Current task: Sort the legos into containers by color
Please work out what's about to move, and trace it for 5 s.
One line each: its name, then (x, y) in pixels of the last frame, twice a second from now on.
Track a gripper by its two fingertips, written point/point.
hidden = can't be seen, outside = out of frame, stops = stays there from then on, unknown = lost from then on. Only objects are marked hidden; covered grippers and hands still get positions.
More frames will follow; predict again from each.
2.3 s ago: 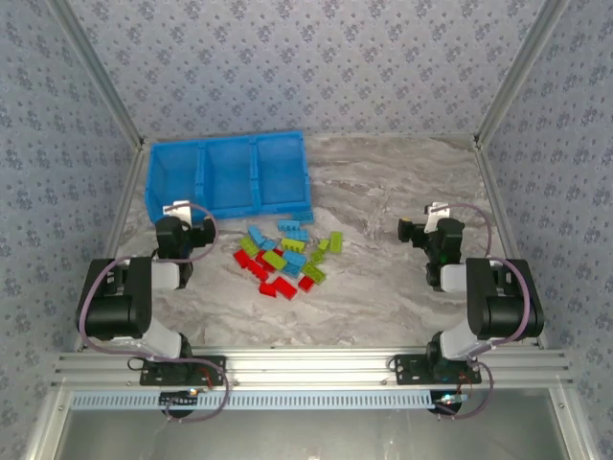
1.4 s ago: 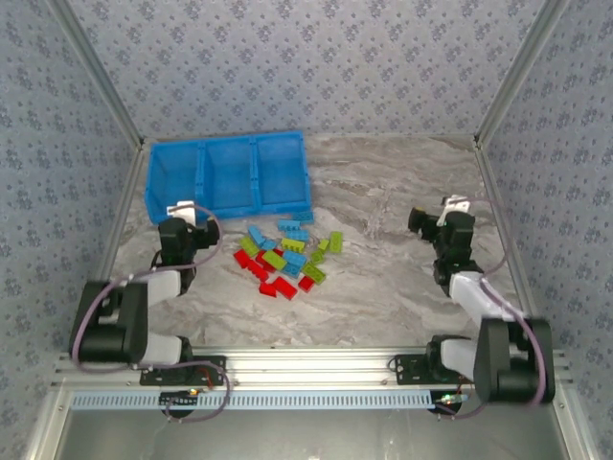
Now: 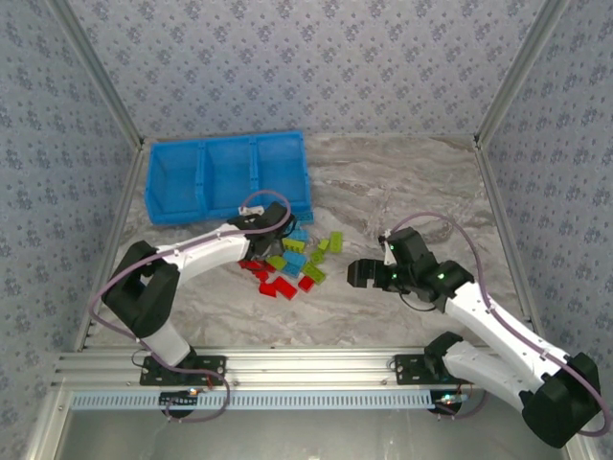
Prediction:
green lego brick: hidden (249, 245) (249, 245) (250, 243) (250, 242) (250, 242) (250, 242) (248, 236) (247, 230) hidden hidden
robot's left gripper: (250, 249)/(271, 243) (247, 239)/(262, 234) (256, 235)/(263, 233) (211, 192)/(217, 189) (176, 184)/(182, 180) (172, 171)/(185, 162) (242, 234)/(257, 230) (240, 242)/(255, 238) (245, 240)/(253, 238) (227, 171)/(236, 169) (226, 169)/(241, 166)
robot's right gripper: (351, 274)/(381, 278) (351, 274)/(381, 278) (345, 267)/(374, 270) (324, 247)/(352, 245) (332, 246)/(360, 245) (334, 250)/(363, 250) (325, 253)/(355, 252) (329, 254)/(360, 253) (330, 254)/(360, 253) (329, 255)/(359, 254) (337, 258)/(367, 257)

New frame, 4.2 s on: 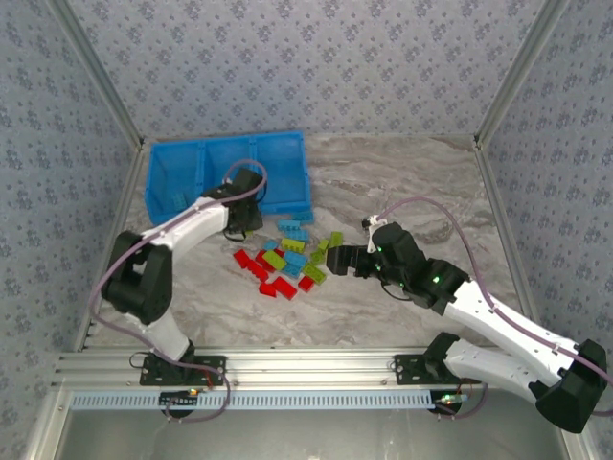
green lego brick: (246, 228) hidden hidden hidden hidden (239, 182) hidden hidden hidden (239, 182) (239, 182)
small red lego brick: (241, 258) (241, 258) (241, 258) (241, 258) hidden hidden hidden (283, 181) stops
robot's left gripper: (241, 224)/(250, 223) (226, 165)/(235, 163) (226, 168)/(241, 165) (225, 234)/(240, 227) (234, 262)/(252, 253) (238, 260)/(246, 255) (266, 195)/(275, 191) (273, 172)/(284, 170) (272, 176)/(288, 175) (263, 233)/(281, 264) (266, 268)/(268, 306)
robot's right gripper: (330, 254)/(360, 253) (331, 257)/(361, 256) (337, 258)/(368, 257) (330, 257)/(361, 255) (326, 261)/(357, 258) (319, 269)/(349, 264) (313, 269)/(343, 261) (322, 268)/(352, 260) (327, 258)/(360, 256) (334, 237)/(359, 243) (332, 235)/(347, 239)

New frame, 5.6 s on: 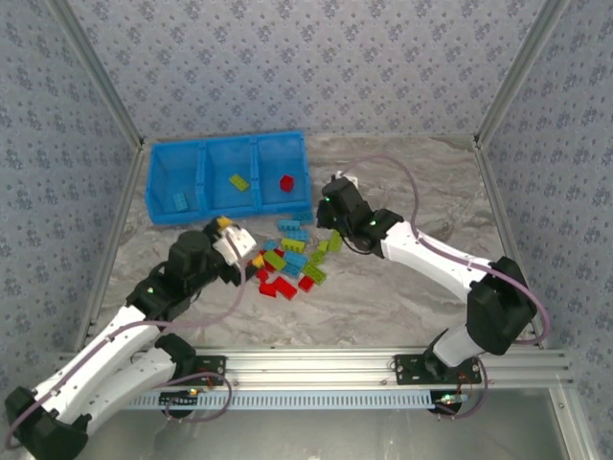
green lego brick: (335, 241) (335, 241) (337, 241) (299, 211) (256, 194) (227, 197) stops
robot's left gripper: (233, 225)/(259, 255) (230, 218)/(258, 245) (242, 228)/(264, 261) (217, 216)/(249, 239) (160, 204)/(202, 207) (161, 204)/(203, 208) (176, 208)/(215, 212) (252, 250)/(279, 240) (260, 264)/(283, 254) (270, 256)/(280, 252) (264, 252)/(273, 250)
robot's right gripper: (324, 208)/(329, 208) (338, 229)/(360, 233) (332, 239)/(346, 242) (321, 219)/(330, 220) (240, 191)/(247, 186) (238, 187)/(251, 178) (289, 210)/(308, 197) (333, 264)/(360, 255) (354, 254)/(384, 253) stops

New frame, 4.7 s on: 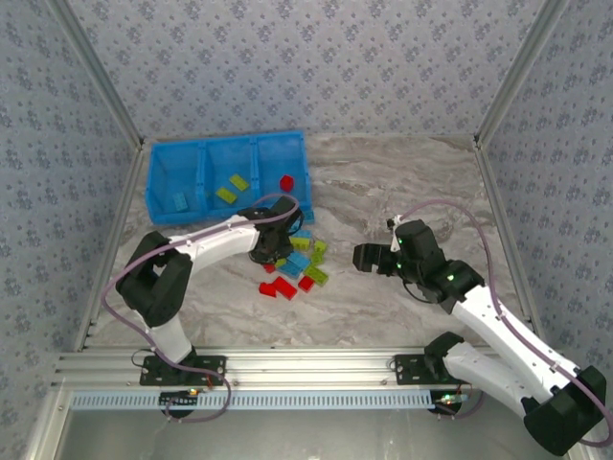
green lego brick: (277, 257) (284, 253) (284, 253) (284, 254) hidden hidden hidden (242, 181) stops
robot's left gripper: (270, 256)/(279, 253) (253, 229)/(263, 226) (273, 236)/(303, 238) (271, 250)/(293, 255) (272, 247)/(290, 250) (215, 169)/(234, 165) (220, 162)/(246, 157) (247, 265)/(274, 263) (251, 294)/(279, 285) (255, 297)/(269, 293) (250, 292)/(263, 288)
robot's right gripper: (358, 252)/(388, 254) (348, 254)/(378, 254) (346, 255)/(376, 254) (346, 256)/(376, 255) (344, 257)/(375, 256) (345, 259)/(375, 257) (348, 260)/(378, 258) (343, 259)/(373, 257) (341, 258)/(372, 257) (340, 259)/(370, 257) (332, 265)/(362, 261)

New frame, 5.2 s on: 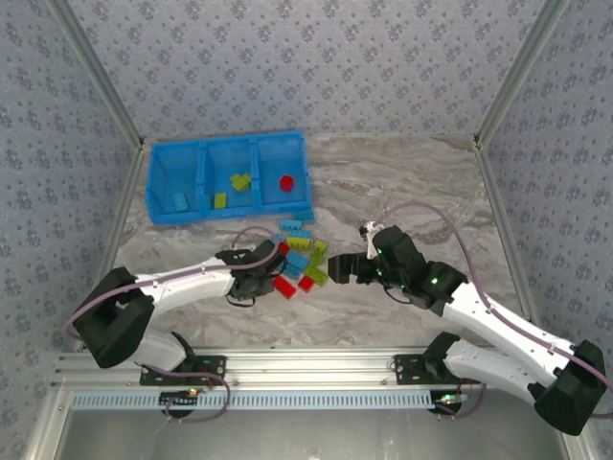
robot's left gripper: (252, 287)/(259, 285) (262, 259)/(267, 258) (280, 162)/(290, 159) (274, 169)/(290, 167) (267, 225)/(294, 224) (272, 220)/(299, 219) (280, 227)/(300, 227) (275, 226)/(294, 226) (176, 182)/(195, 174) (165, 185)/(188, 174) (213, 185)/(247, 183)
robot's right gripper: (331, 263)/(361, 260) (315, 274)/(343, 262) (331, 265)/(360, 255) (335, 268)/(365, 259) (330, 268)/(361, 260) (335, 266)/(366, 258) (334, 266)/(365, 259) (333, 268)/(364, 260) (332, 268)/(363, 260) (334, 267)/(365, 261) (318, 271)/(343, 265)

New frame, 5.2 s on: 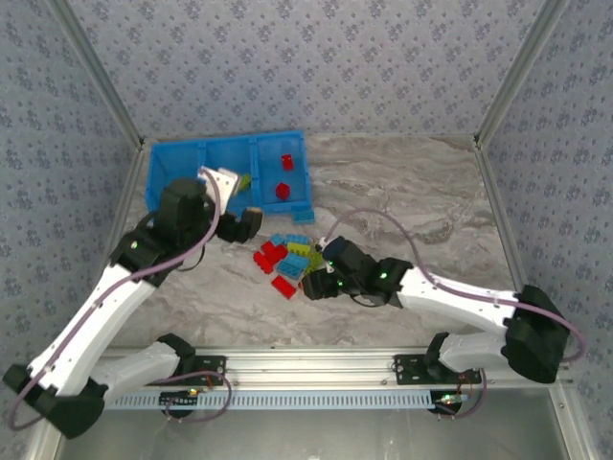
small red lego brick: (306, 284) hidden hidden hidden (302, 262) (285, 178) (268, 199) stops
robot's left gripper: (223, 196)/(257, 211) (257, 255)/(268, 291) (260, 259)/(270, 295) (261, 258)/(270, 294) (256, 250)/(270, 285) (214, 220)/(246, 239) (210, 219)/(243, 238) (230, 244)/(258, 233) (250, 267)/(267, 256) (253, 271)/(263, 265) (252, 273)/(256, 271)
robot's right gripper: (306, 283)/(326, 277) (297, 294)/(316, 289) (297, 288)/(317, 280) (304, 285)/(314, 280) (299, 271)/(309, 266) (283, 183)/(296, 180) (285, 188)/(306, 182) (326, 244)/(354, 235) (331, 257)/(358, 250) (330, 257)/(357, 252) (315, 271)/(341, 264)

